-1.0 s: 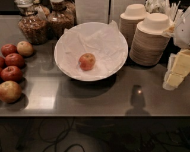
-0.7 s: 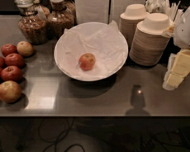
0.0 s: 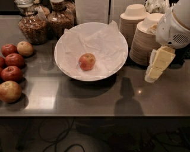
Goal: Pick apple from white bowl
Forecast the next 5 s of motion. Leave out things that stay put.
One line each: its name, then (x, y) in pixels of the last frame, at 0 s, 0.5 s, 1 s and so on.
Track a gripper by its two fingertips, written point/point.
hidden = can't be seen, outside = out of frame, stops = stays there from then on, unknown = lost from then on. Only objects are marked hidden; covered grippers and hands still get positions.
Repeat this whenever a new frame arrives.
robot gripper: (149, 80)/(148, 31) (143, 79)/(142, 31) (127, 76)/(127, 30) (114, 74)/(114, 28) (103, 71)/(102, 31) (97, 70)/(95, 34) (95, 69)/(92, 37) (94, 69)/(91, 39) (94, 69)/(91, 41) (94, 71)/(91, 43) (94, 73)/(88, 45)

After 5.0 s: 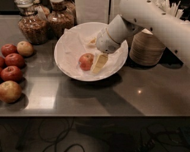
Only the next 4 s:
red apple with sticker: (87, 62) (87, 62) (87, 62) (87, 63) (87, 63) (87, 63) (87, 62) (86, 58) (89, 50)
robot gripper: (94, 73)/(88, 45) (90, 76)/(84, 48) (87, 74)/(82, 52) (84, 72)/(81, 55) (84, 72)/(81, 56) (85, 71)/(82, 54) (85, 69)/(82, 51) (86, 67)/(81, 48) (90, 58)/(84, 38)

